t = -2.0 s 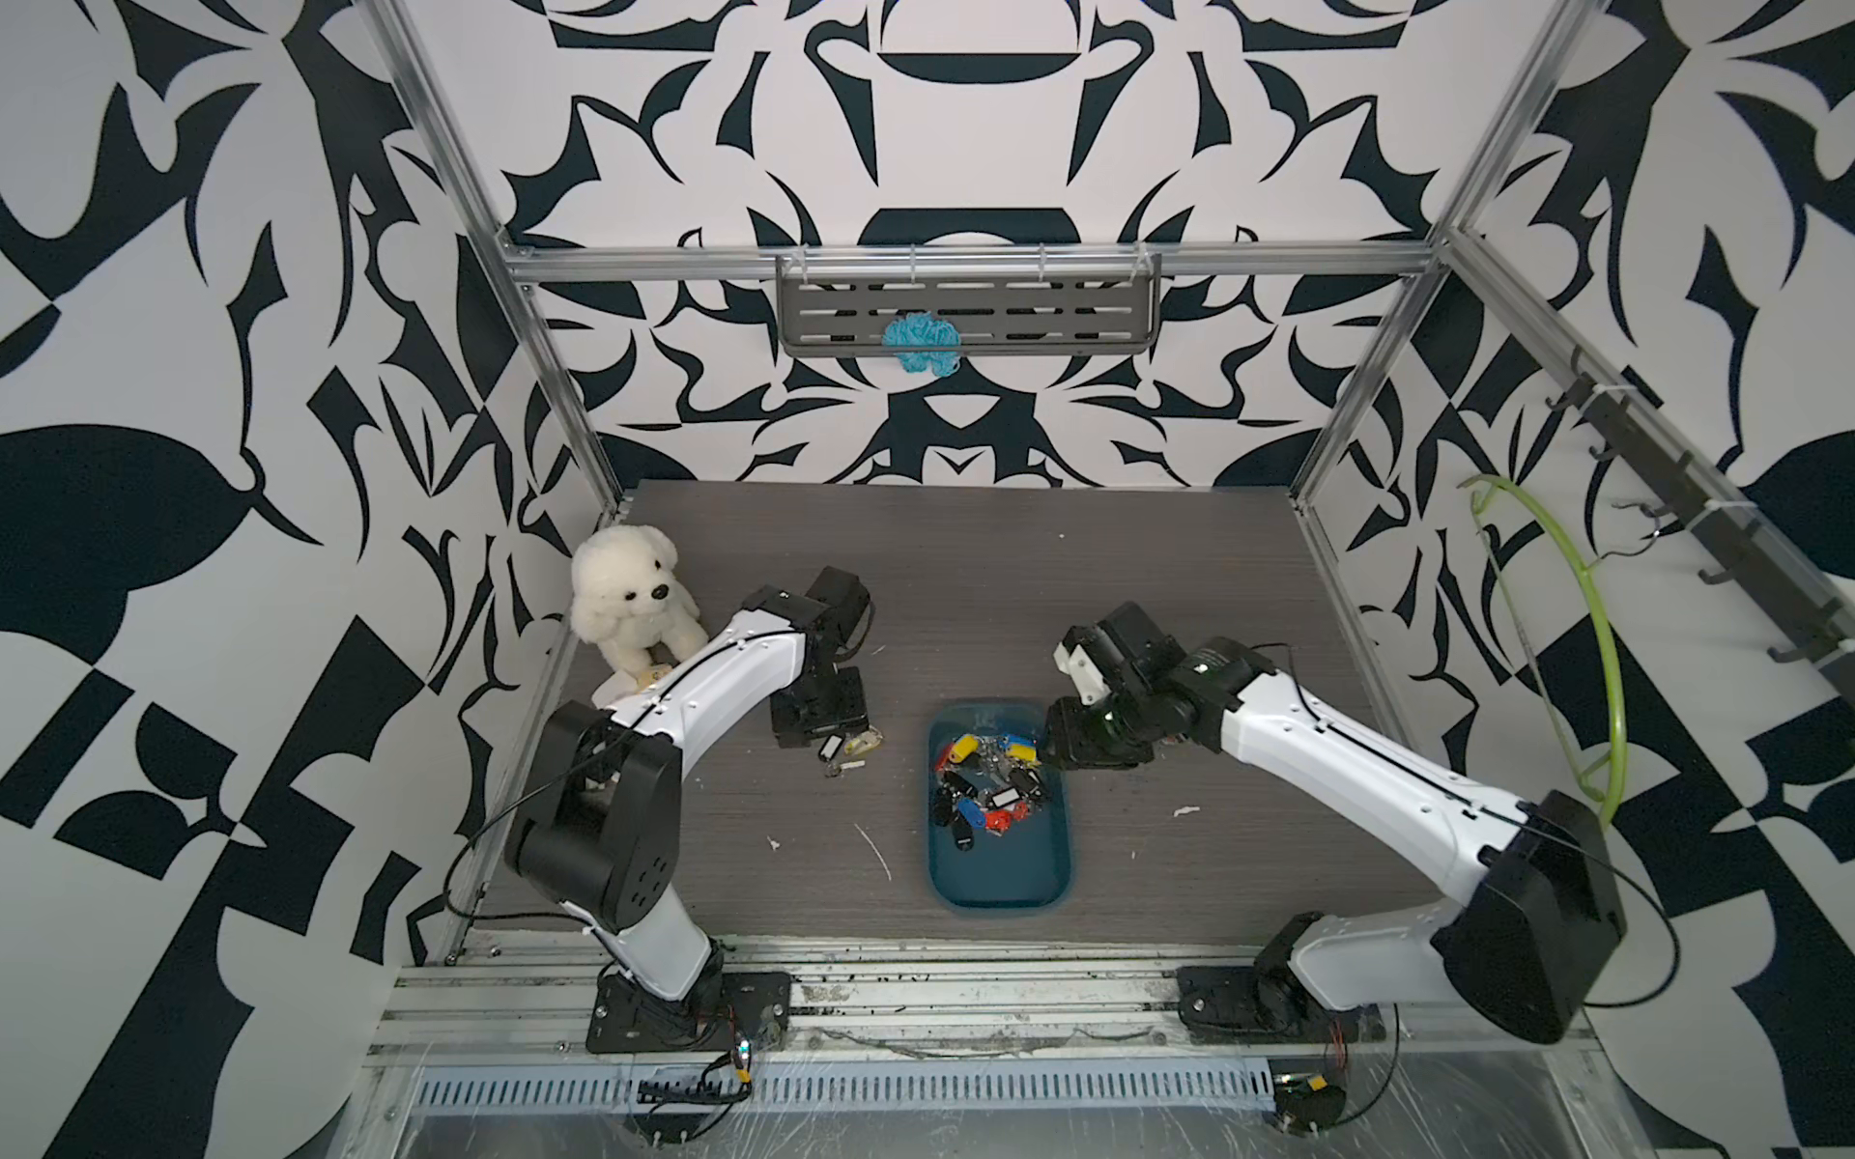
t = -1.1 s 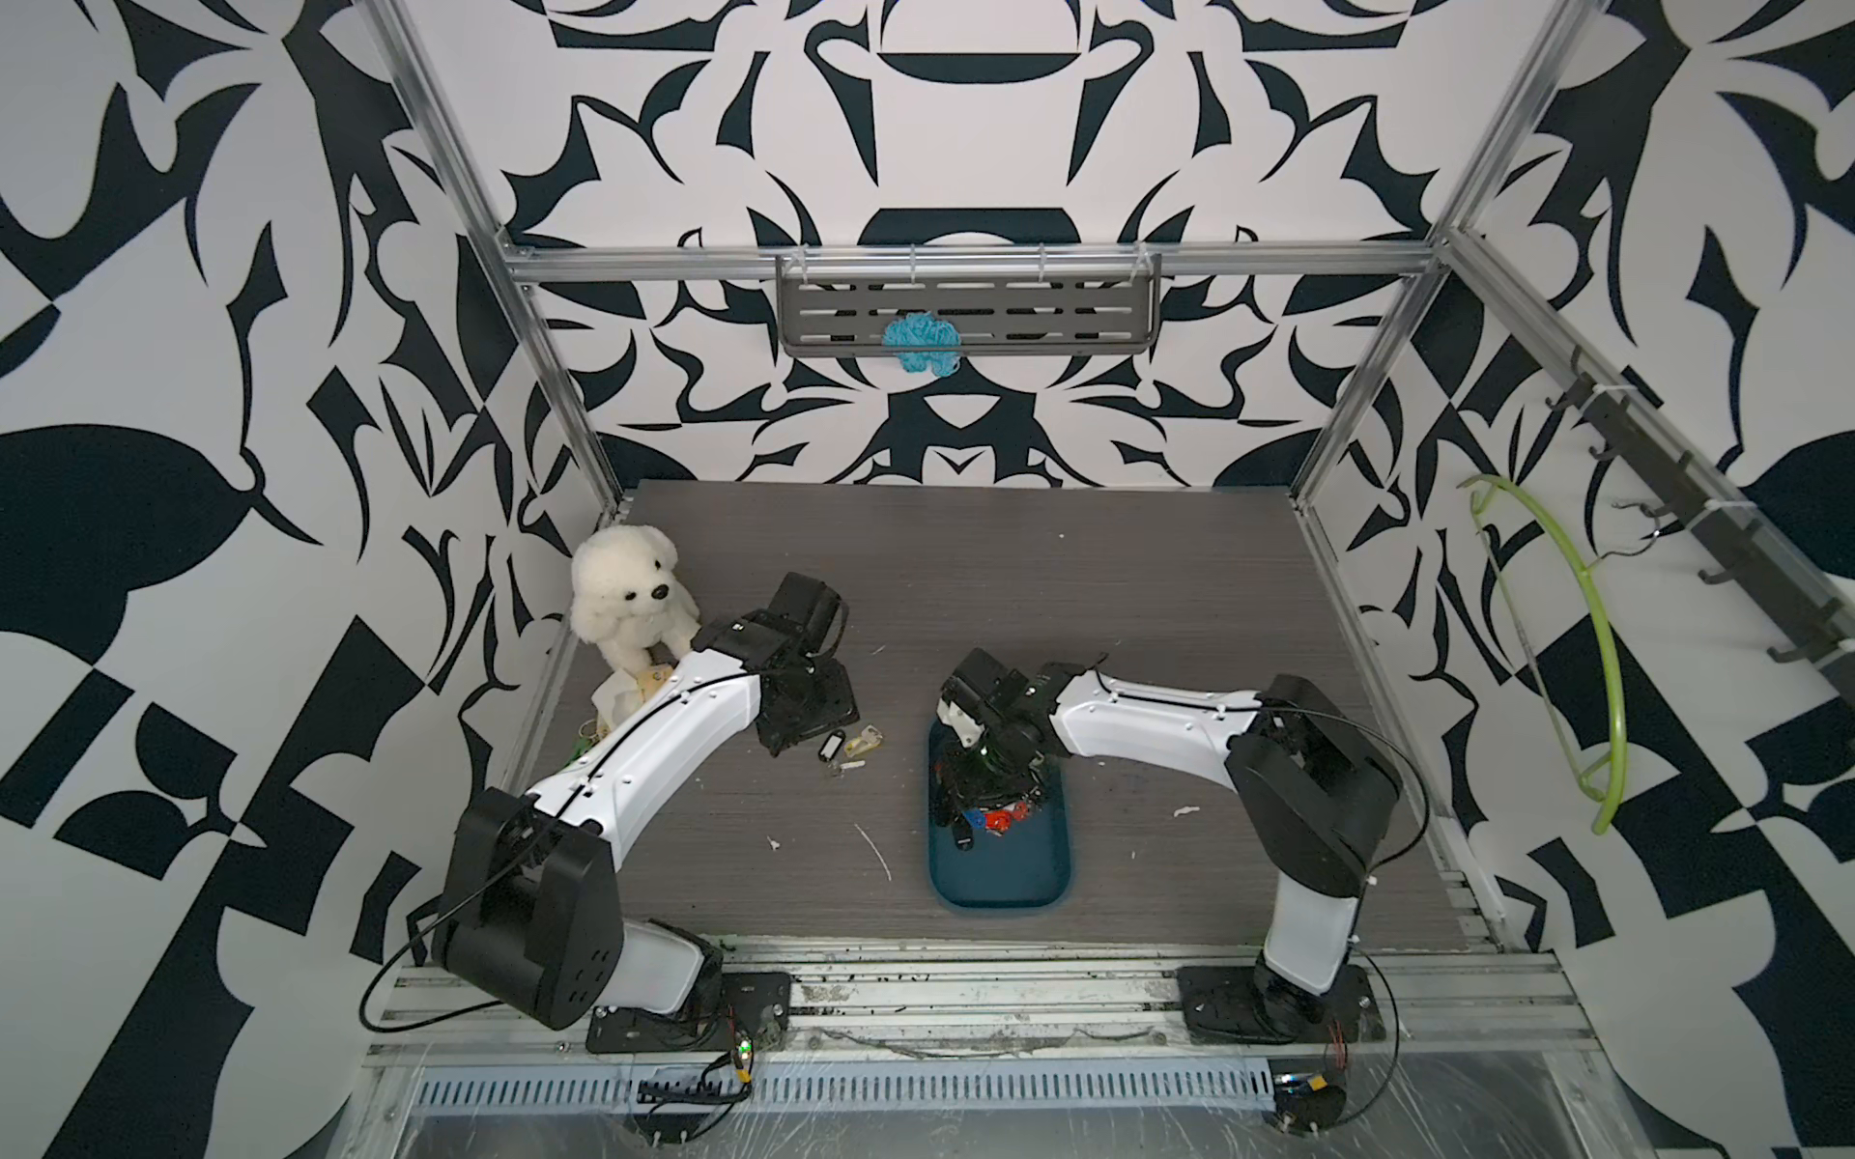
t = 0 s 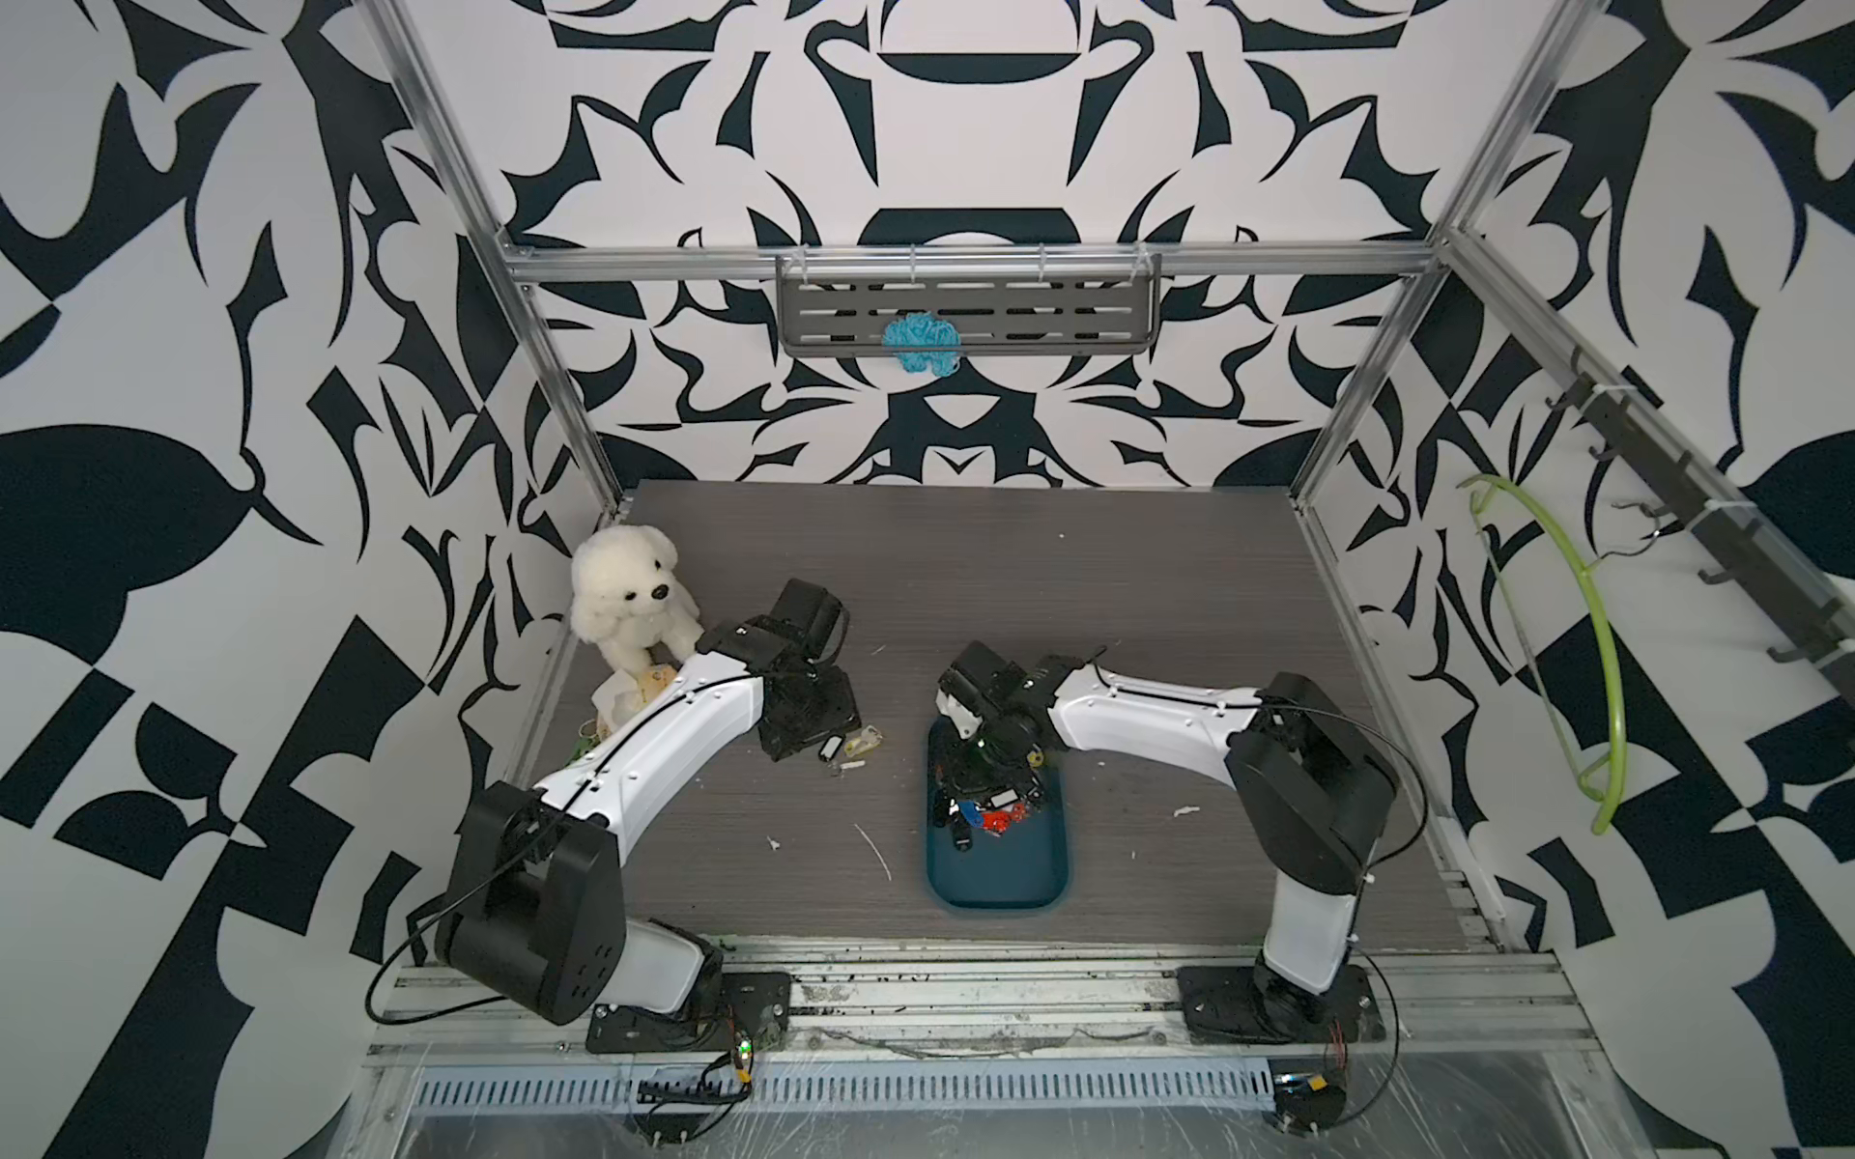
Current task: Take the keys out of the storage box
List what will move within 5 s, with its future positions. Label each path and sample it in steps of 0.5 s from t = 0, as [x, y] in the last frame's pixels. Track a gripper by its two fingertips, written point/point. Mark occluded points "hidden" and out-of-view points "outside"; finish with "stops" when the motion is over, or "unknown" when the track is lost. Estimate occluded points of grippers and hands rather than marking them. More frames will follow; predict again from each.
key with black tag: [942, 808] [1003, 779] [1064, 750] [1125, 721] [1139, 763] [1159, 768] stops
robot's left gripper: [806, 740]/[851, 723] [807, 745]/[851, 727] [807, 743]/[851, 725] [812, 736]/[856, 718] [868, 714]/[921, 707] [919, 725]/[973, 731] [969, 754]/[1008, 755] [993, 786]/[1022, 781] [1000, 791]/[1033, 779] stops
robot's right gripper: [948, 790]/[948, 790] [955, 763]/[955, 763] [1017, 720]/[1017, 720] [1135, 711]/[1135, 711] [1132, 741]/[1165, 754] [1154, 729]/[1179, 738] [1163, 727]/[1183, 735] [1161, 738]/[1181, 746] [1152, 763]/[1171, 771] stops

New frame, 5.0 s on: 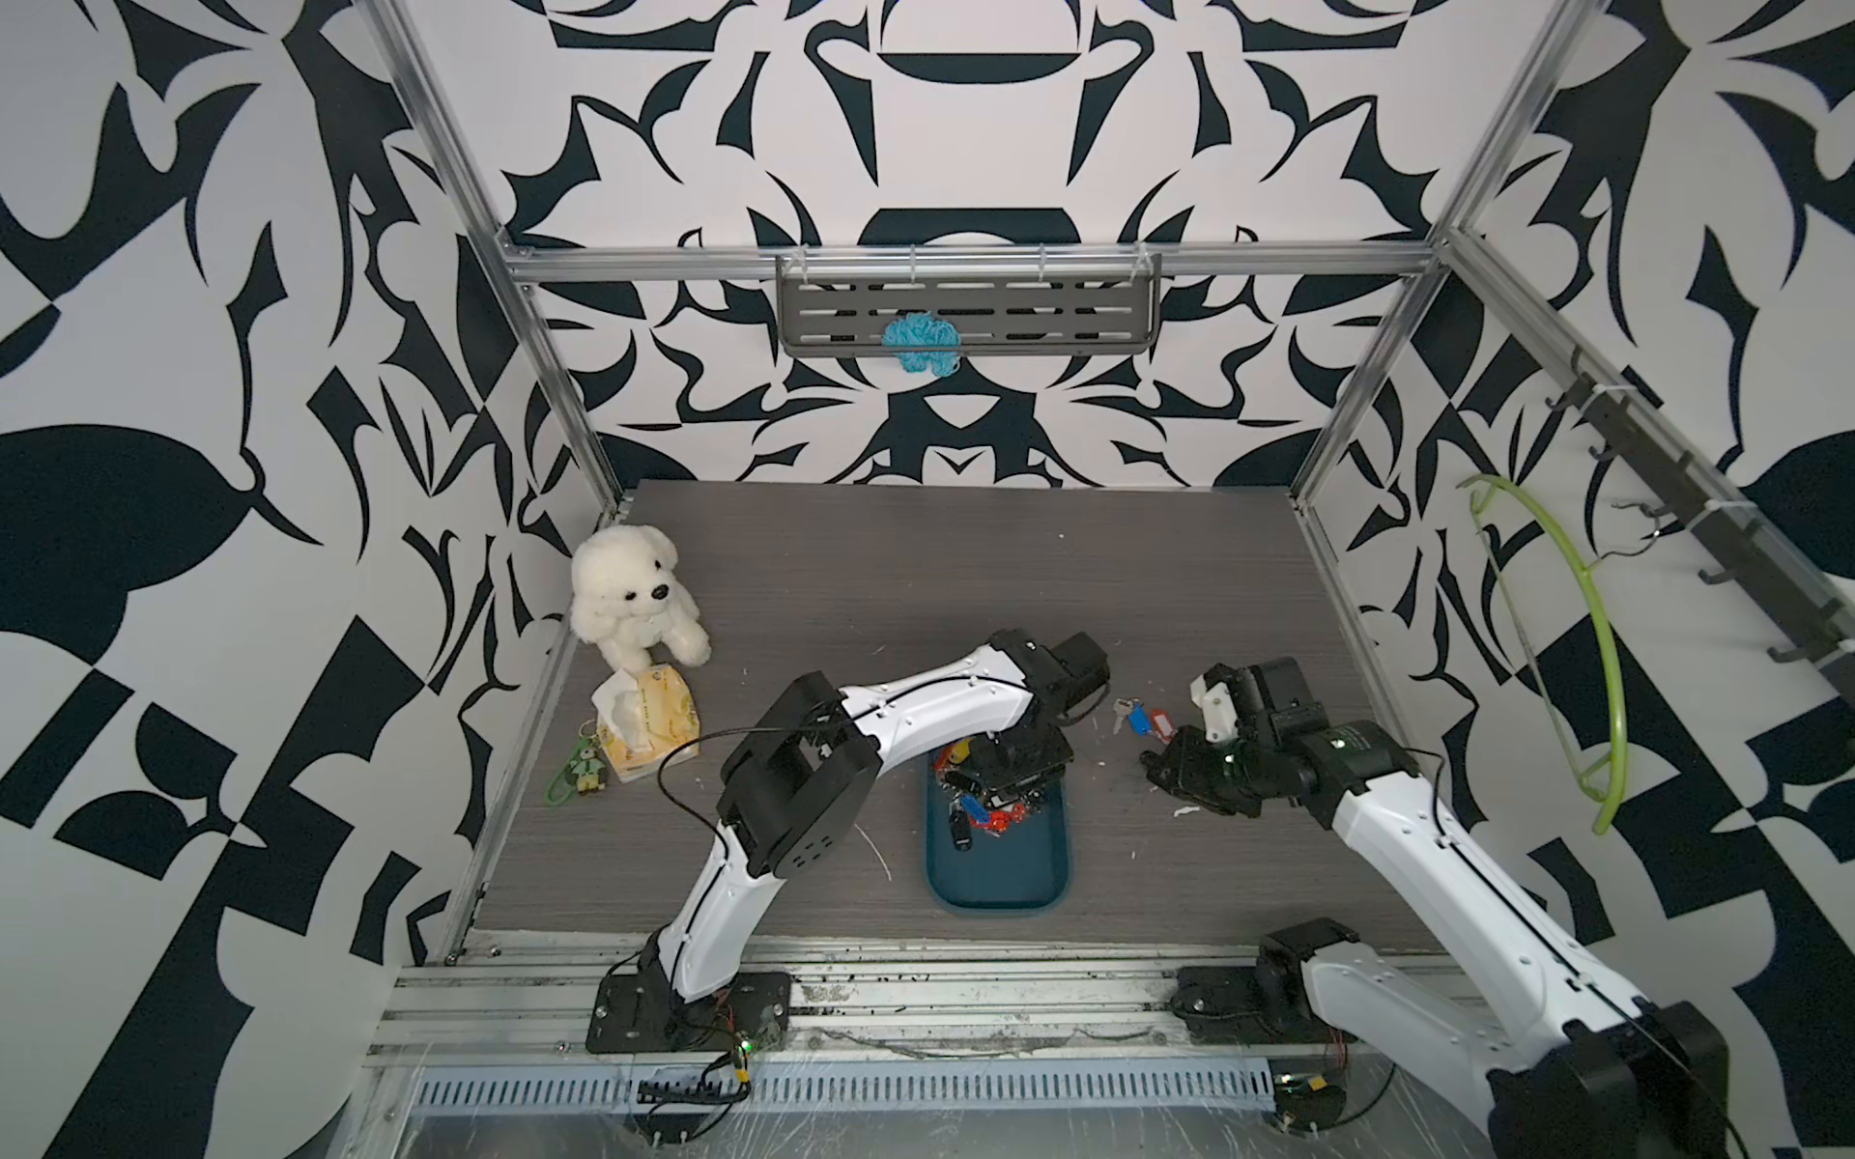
key with black and white tag: [1003, 800] [1003, 800] [1003, 800] [1003, 800] hidden [992, 785] [894, 756] [825, 767] [794, 788] [784, 799] [783, 803]
robot's left gripper: [1010, 797]/[1035, 786] [1014, 799]/[1035, 790] [1016, 800]/[1032, 793] [1023, 797]/[1029, 794] [1015, 798]/[1017, 797] [999, 767]/[1000, 766] [937, 726]/[939, 726] [822, 759]/[824, 758] [795, 774]/[804, 768] [779, 779]/[828, 749] [779, 772]/[827, 740]
robot's right gripper: [1146, 769]/[1164, 777] [1146, 769]/[1164, 777] [1148, 768]/[1164, 776] [1149, 769]/[1165, 776] [1150, 770]/[1166, 777] [1151, 772]/[1167, 779] [1150, 774]/[1169, 782] [1143, 779]/[1167, 789] [1138, 779]/[1166, 791] [1105, 777]/[1138, 785] [1022, 793]/[1045, 794]

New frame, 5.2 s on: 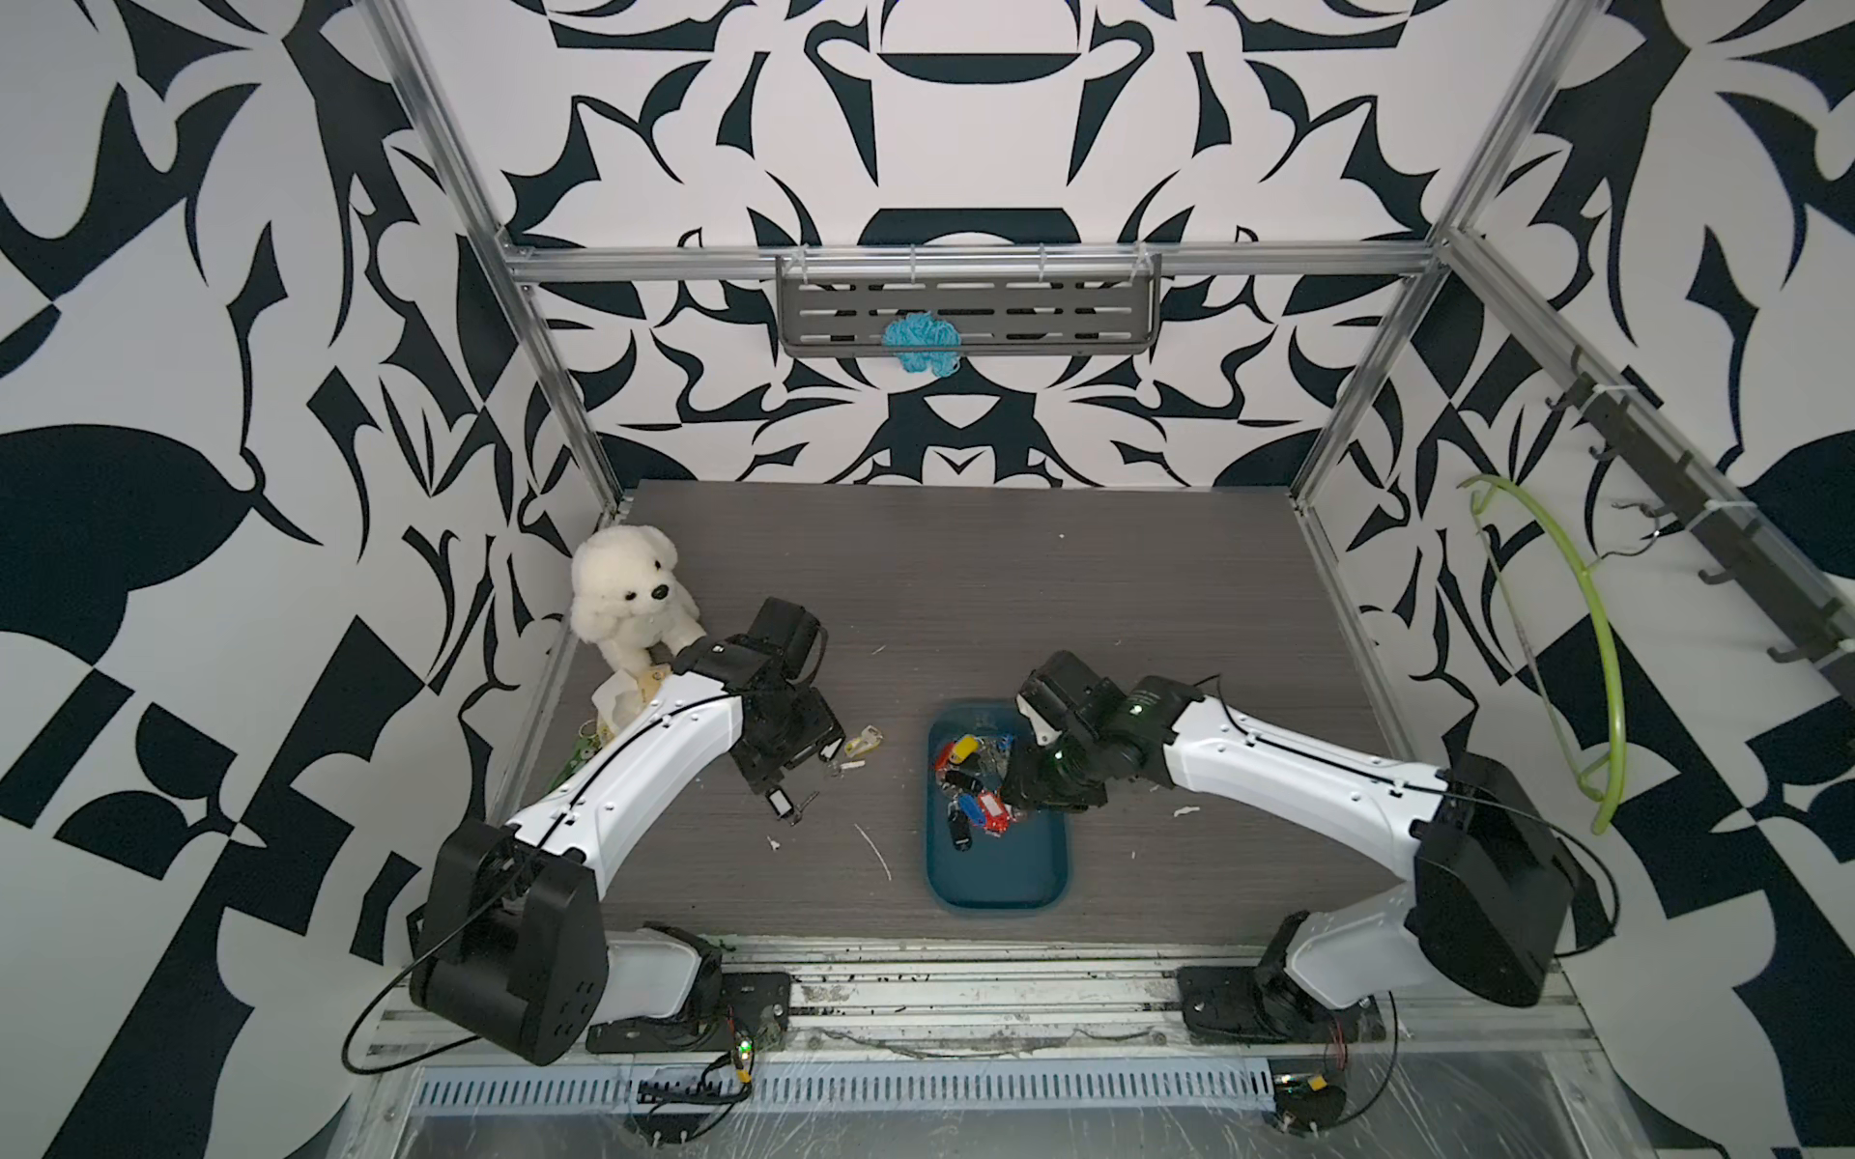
robot's right gripper: [998, 795]/[1021, 797] [951, 806]/[972, 812] [946, 821]/[964, 828] [941, 812]/[958, 819] [943, 791]/[963, 796] [944, 779]/[959, 781] stops

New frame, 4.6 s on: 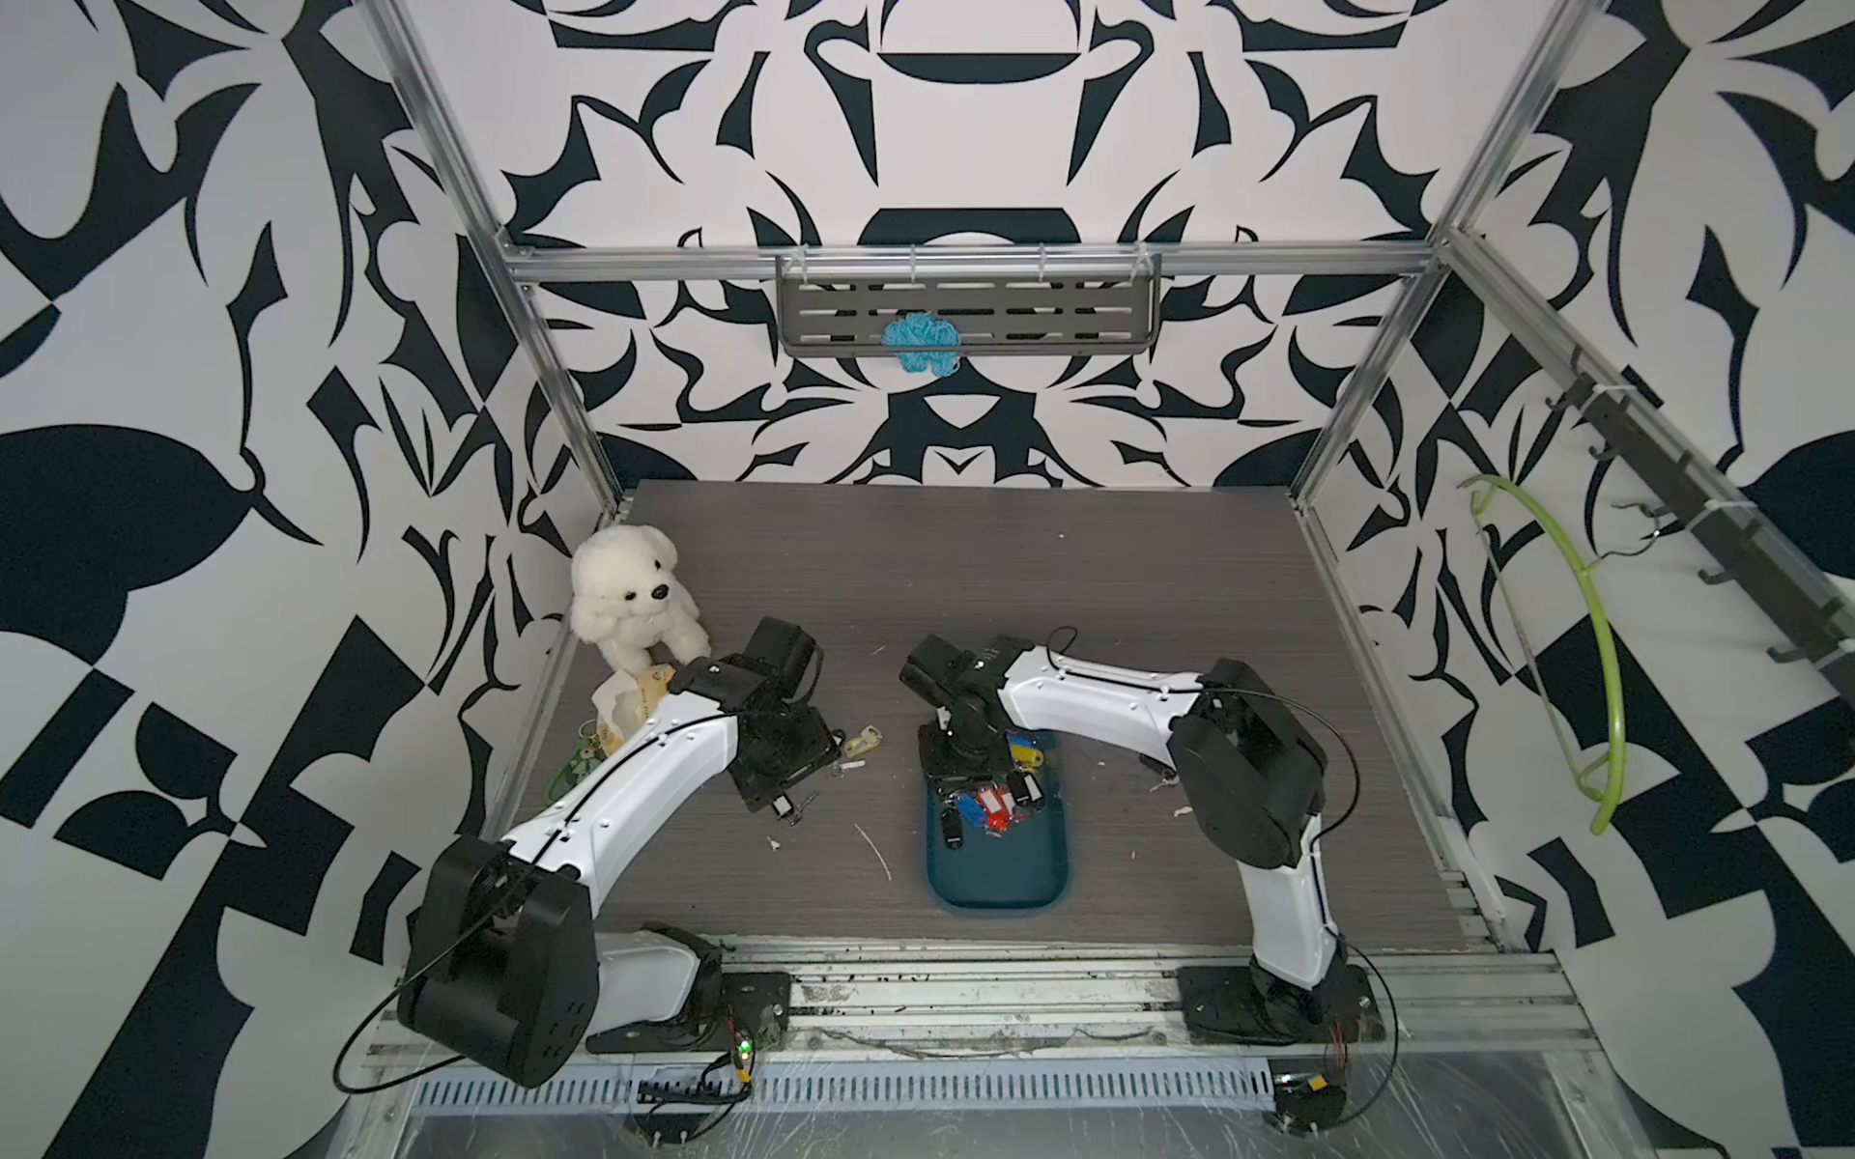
robot's right gripper: [939, 784]/[947, 784] [929, 786]/[950, 784] [932, 788]/[940, 788] [946, 782]/[946, 782] [943, 779]/[968, 778] [942, 786]/[969, 786] [931, 790]/[964, 790] [956, 786]/[956, 786] [945, 763]/[978, 763] stops

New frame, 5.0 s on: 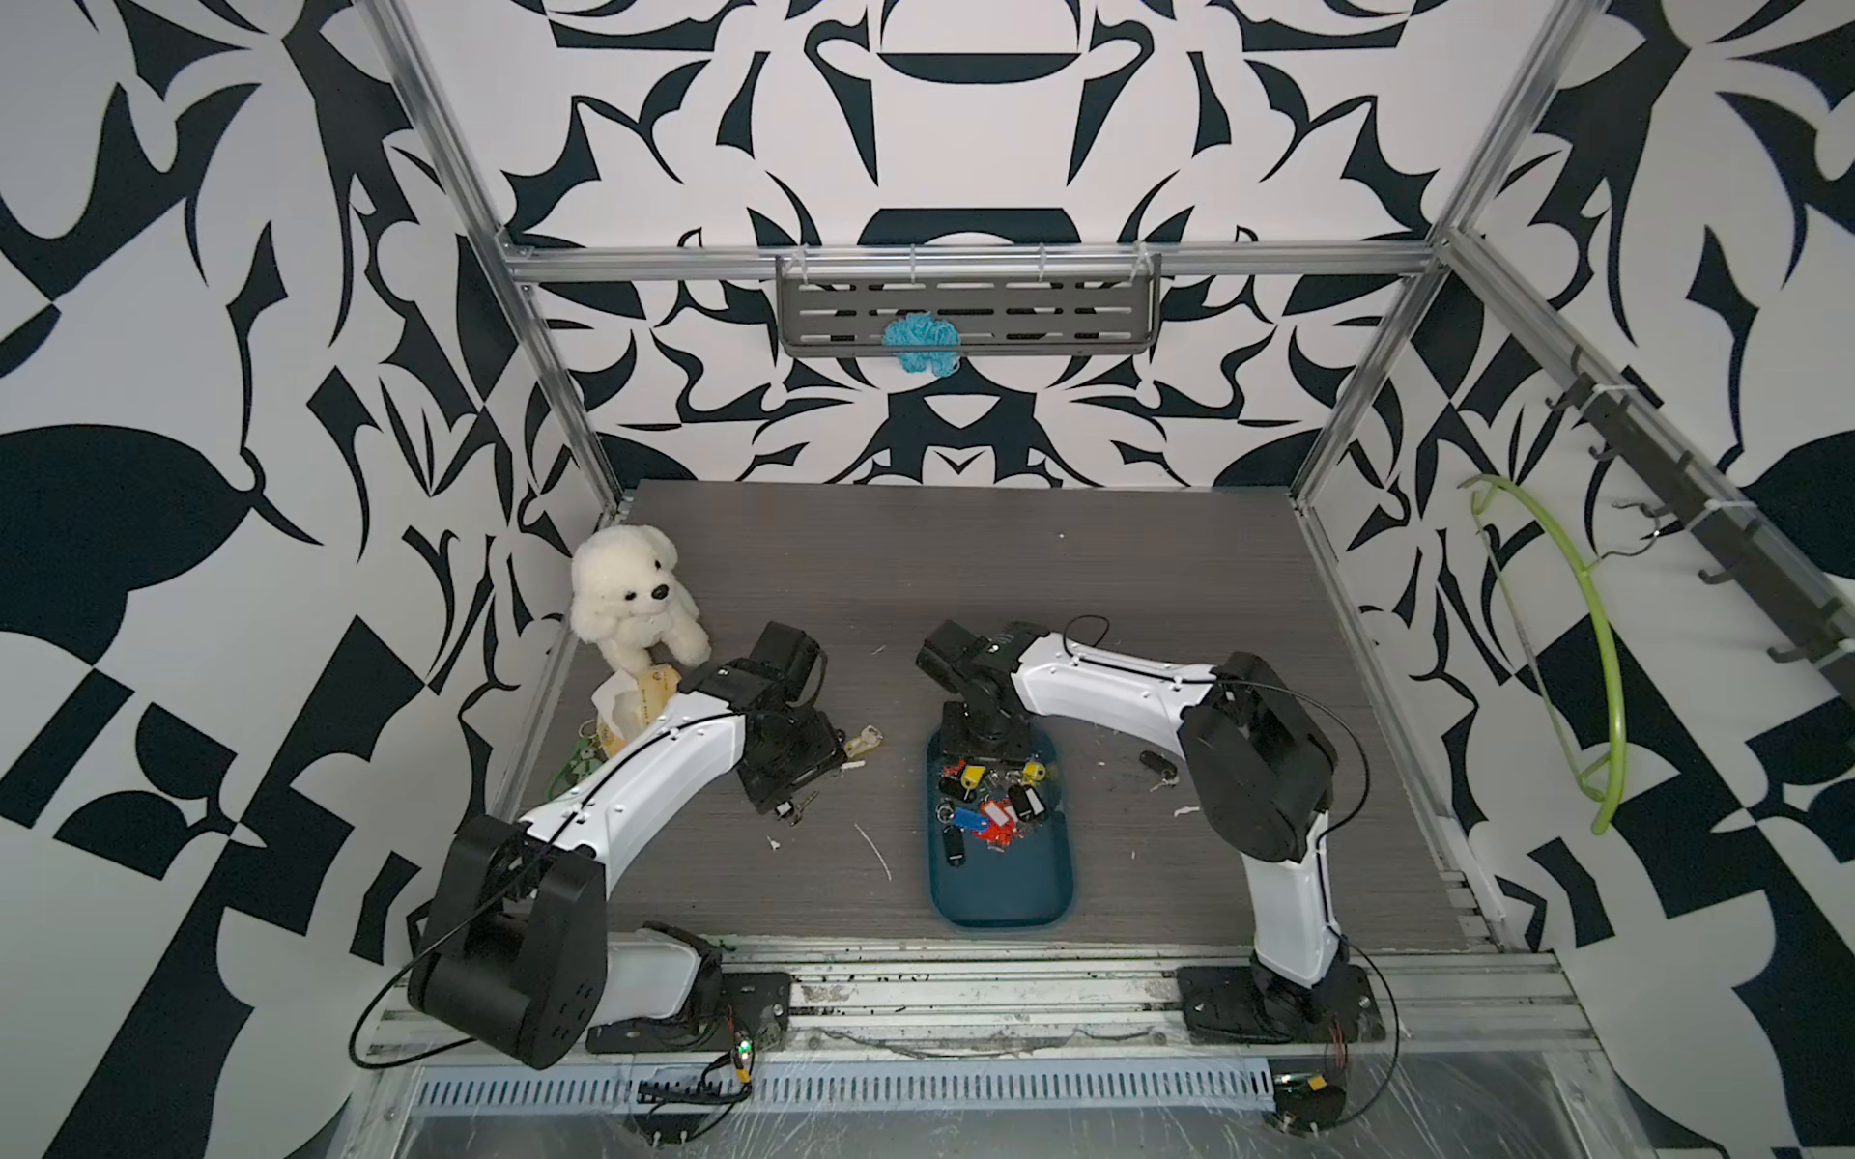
key with yellow tag: [971, 774] [974, 778] [980, 780] [988, 772] [1032, 749] [1111, 750] [1116, 794] stops
robot's left gripper: [789, 794]/[836, 764] [790, 793]/[837, 764] [790, 794]/[837, 764] [790, 794]/[837, 764] [790, 781]/[835, 752] [825, 752]/[873, 729] [861, 740]/[912, 723] [963, 746]/[1017, 747] [996, 772]/[1041, 776] [990, 798]/[1027, 801] [970, 805]/[1007, 805]
robot's right gripper: [951, 757]/[989, 762] [956, 760]/[983, 764] [973, 769]/[986, 771] [980, 750]/[991, 752] [992, 724]/[1000, 726] [1128, 738]/[1130, 738] [1116, 756]/[1139, 763] [1151, 722]/[1175, 731] [1166, 749]/[1190, 757] stops

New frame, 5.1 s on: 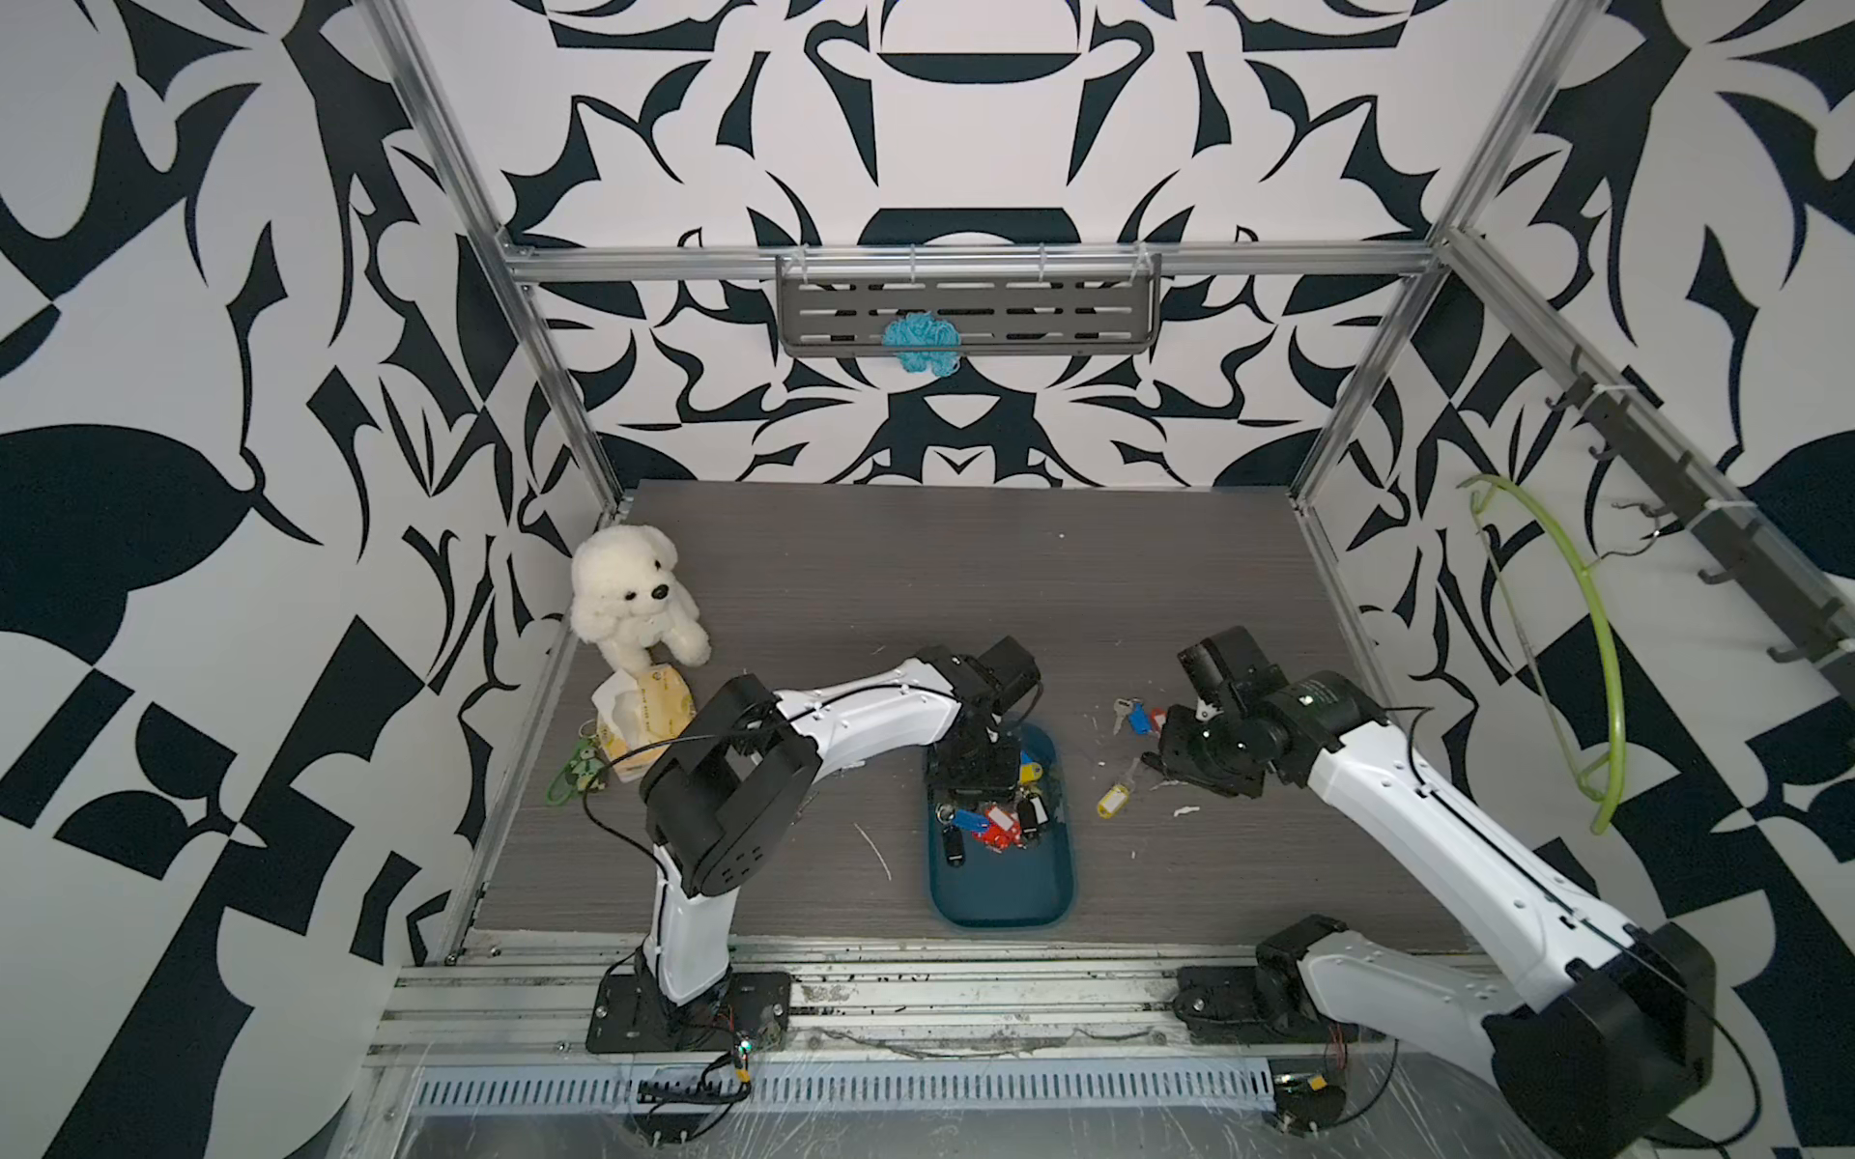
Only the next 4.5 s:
teal storage box: [1000, 820] [1000, 823] [1003, 832] [1006, 852] [1006, 852] [1006, 861] [1006, 861] [992, 819] [986, 803] [985, 800]
robot's left gripper: [973, 805]/[1009, 806] [977, 799]/[1007, 801] [980, 802]/[1006, 806] [983, 817]/[1012, 823] [987, 817]/[1028, 828] [982, 828]/[1019, 840] [991, 815]/[1013, 823] [977, 727]/[998, 733] [961, 710]/[994, 720] [952, 781]/[1001, 796]

